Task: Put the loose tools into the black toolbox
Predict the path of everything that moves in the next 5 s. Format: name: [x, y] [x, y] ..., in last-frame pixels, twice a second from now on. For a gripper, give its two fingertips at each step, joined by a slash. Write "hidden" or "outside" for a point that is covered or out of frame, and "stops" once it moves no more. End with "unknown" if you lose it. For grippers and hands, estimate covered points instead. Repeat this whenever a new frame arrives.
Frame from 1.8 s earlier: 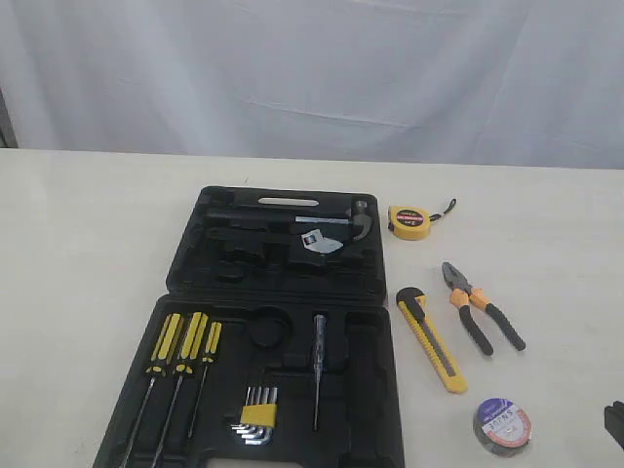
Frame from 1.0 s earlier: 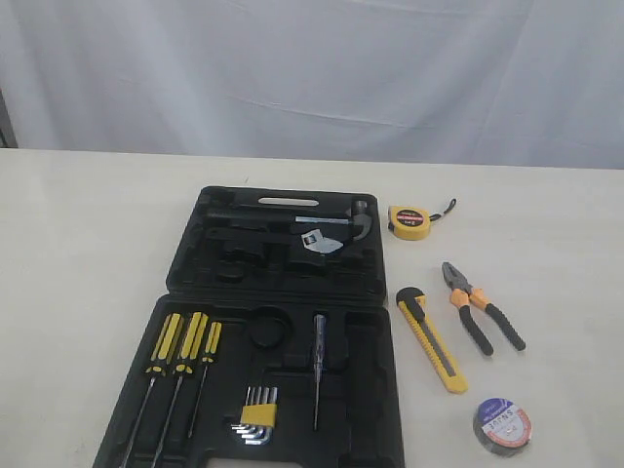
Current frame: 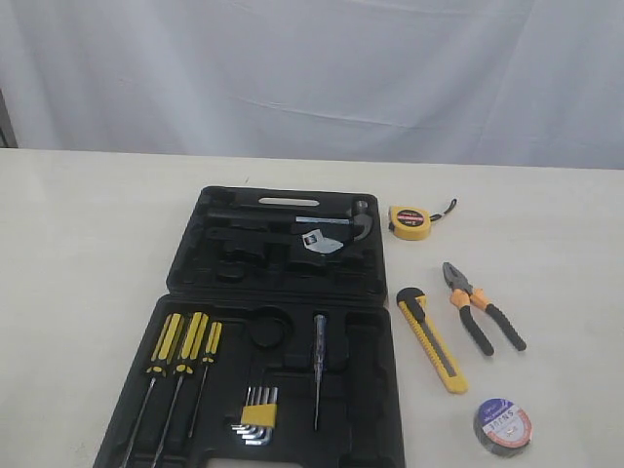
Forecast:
roll of electrical tape: [502, 426] [502, 426] [502, 426] [502, 426] [502, 426] [511, 425] [420, 339] [309, 302] [273, 315] [267, 316] [266, 322]
robot's right gripper: outside [541, 334]/[541, 334] [535, 422]/[542, 421] [479, 396]/[570, 392] [473, 427]/[560, 420] [486, 432]/[540, 428] [429, 326]/[486, 322] [261, 315]/[311, 301] [240, 324]/[289, 308] [242, 334]/[291, 319] [239, 333]/[288, 319]

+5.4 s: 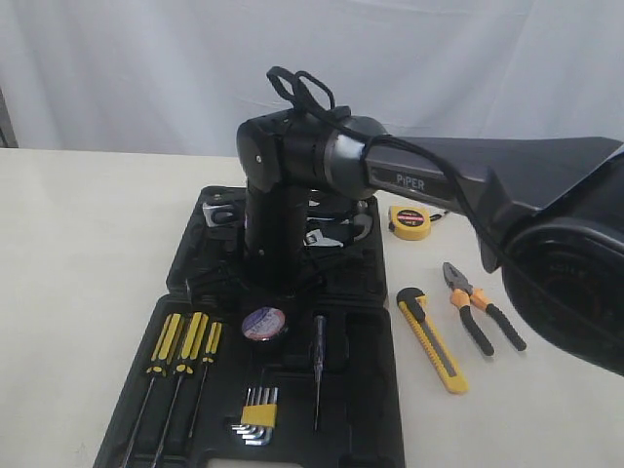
robot's right gripper: [232, 331]/[292, 314] [254, 292]/[255, 292] [268, 328]/[269, 328] [264, 319]/[265, 319] [257, 293]/[258, 293] [254, 314]/[255, 314] [319, 224]/[320, 224] [475, 322]/[476, 322] [482, 359]/[482, 359] [468, 338]/[468, 338] [431, 303]/[446, 300]

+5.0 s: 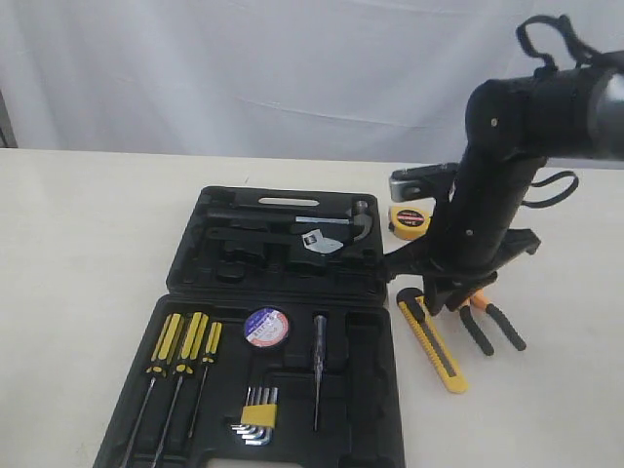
yellow utility knife: [431, 339] [431, 339] [431, 339] [431, 339] [396, 336] [352, 331] [356, 364] [361, 392] [364, 403] stops
robot's right gripper: [431, 303]/[446, 300] [402, 312]/[442, 303] [399, 301]/[439, 292] [400, 324]/[439, 316] [414, 329]/[439, 325] [328, 283]/[360, 286] [350, 336]/[382, 336] [345, 360]/[376, 362] [346, 362]/[377, 364] [330, 363]/[401, 367] [385, 360]/[387, 360]

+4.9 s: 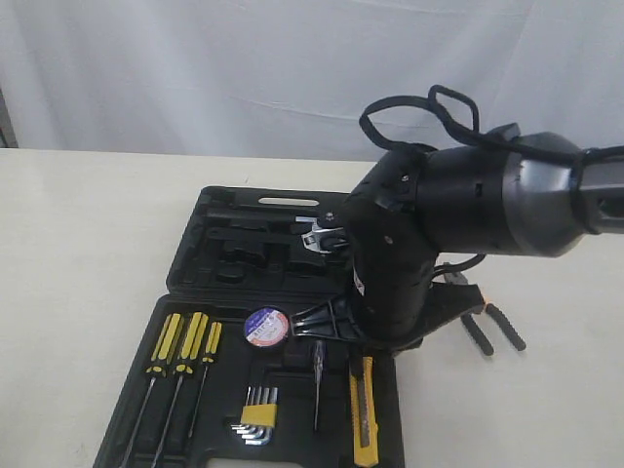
roll of electrical tape: [266, 329] [266, 329] [266, 329] [266, 329] [266, 329] [276, 320] [283, 315] stops
yellow utility knife: [363, 402] [362, 399] [362, 397] [362, 395] [363, 393] [375, 370] [383, 358] stops
black toolbox: [261, 330] [261, 330] [261, 330] [261, 330] [261, 330] [275, 327] [285, 326] stops
robot's right gripper: [376, 350]/[384, 348] [378, 418]/[378, 418] [345, 397]/[345, 397] [349, 361]/[349, 361] [356, 371]/[356, 371] [372, 338]/[372, 338] [378, 313]/[378, 313] [377, 347]/[377, 347] [374, 323]/[374, 323] [501, 258]/[501, 258] [537, 249]/[537, 249]

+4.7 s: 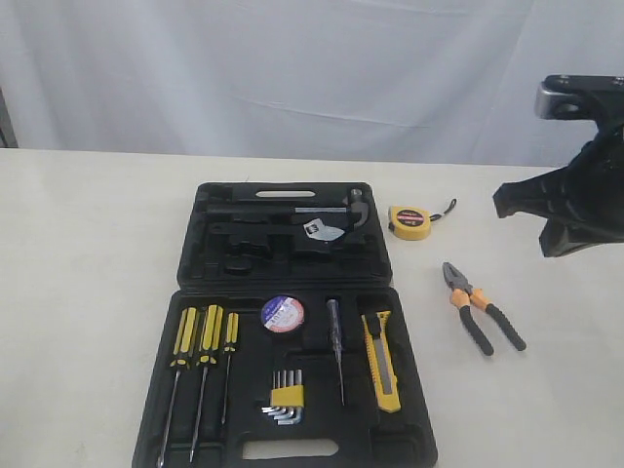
yellow tape measure: [410, 222] [410, 222] [410, 222] [410, 222] [410, 222] [410, 222] [413, 221] [409, 219] [344, 234] [346, 247] [360, 256]
robot's right gripper: [545, 246]/[545, 246] [509, 200]/[509, 200] [436, 172]/[436, 172] [382, 202]/[438, 205] [390, 204]/[438, 207] [385, 216]/[430, 222] [388, 219]/[429, 224] [395, 202]/[441, 207] [307, 234]/[356, 236] [332, 235]/[380, 235] [334, 256]/[381, 256]

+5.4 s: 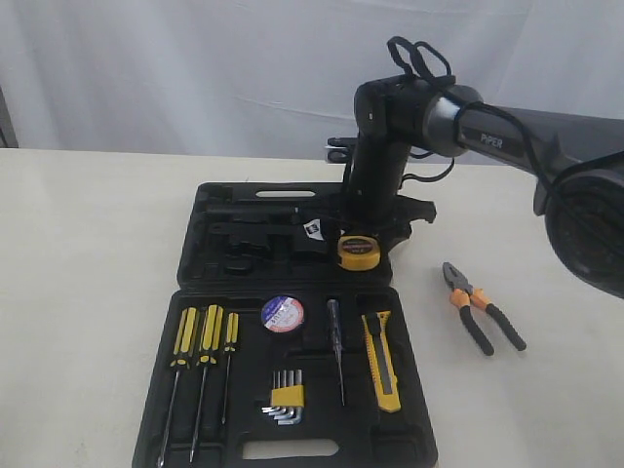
robot's right gripper: [332, 251]/[378, 251] [327, 252]/[382, 251] [358, 238]/[383, 236] [365, 250]/[366, 250] [366, 219]/[366, 219] [433, 177]/[433, 177] [492, 245]/[492, 245] [509, 237]/[509, 237] [541, 232]/[541, 232] [545, 225]/[545, 225] [532, 212]/[532, 212]

